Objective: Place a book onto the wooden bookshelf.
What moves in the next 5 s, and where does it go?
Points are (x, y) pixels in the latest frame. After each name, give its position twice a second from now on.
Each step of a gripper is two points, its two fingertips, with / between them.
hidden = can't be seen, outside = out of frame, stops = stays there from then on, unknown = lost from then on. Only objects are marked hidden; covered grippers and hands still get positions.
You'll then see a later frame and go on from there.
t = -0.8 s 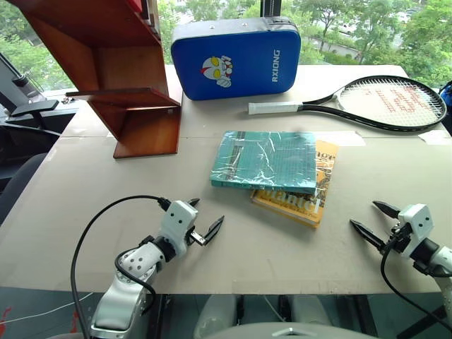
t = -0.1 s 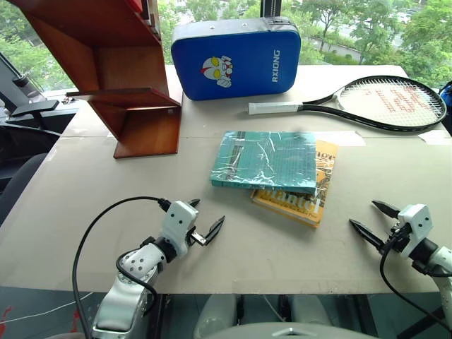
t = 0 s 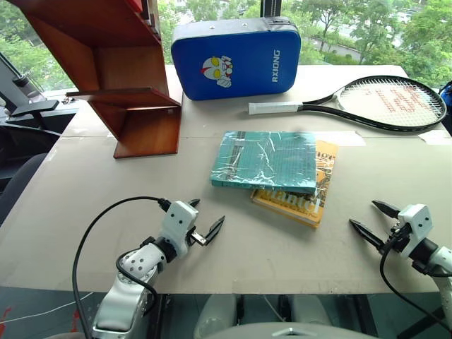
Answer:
teal plastic-wrapped book: (266, 160) (266, 158) (272, 159) (277, 160) (279, 121) (280, 72) (259, 75) (224, 85) (171, 77) (135, 74) (125, 72)
left gripper: (200, 199)/(225, 215) (220, 202)/(240, 203) (244, 191)/(256, 184) (268, 181)/(272, 165) (255, 147)/(260, 140) (235, 109)/(243, 111) (220, 94)/(224, 103) (196, 93)/(198, 104) (149, 89)/(153, 101) (122, 86)/(126, 98) (119, 77)/(123, 89)
right gripper: (349, 219)/(371, 201) (362, 220)/(376, 188) (364, 222)/(378, 190) (367, 224)/(380, 192) (363, 209)/(377, 179) (357, 192)/(373, 162) (357, 155)/(372, 127) (353, 134)/(369, 108) (345, 136)/(360, 112) (342, 134)/(356, 110) (345, 131)/(361, 108)

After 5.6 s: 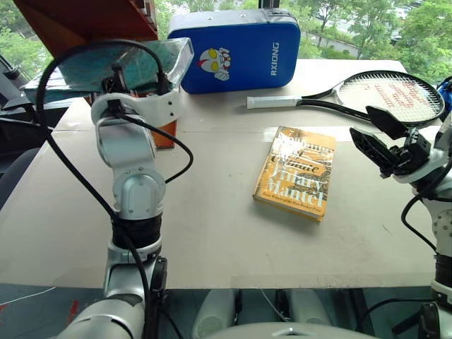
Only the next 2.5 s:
teal plastic-wrapped book: (113, 70) (114, 71) (117, 73) (120, 73) (122, 74) (118, 78)
left gripper: (117, 66)/(120, 78) (100, 52)/(107, 78) (82, 39)/(94, 81) (158, 95)/(171, 123) (193, 183)/(223, 193) (213, 193)/(235, 212)
right gripper: (350, 128)/(366, 107) (349, 131)/(365, 110) (349, 133)/(366, 112) (347, 140)/(366, 119) (351, 181)/(371, 160) (362, 233)/(385, 213)

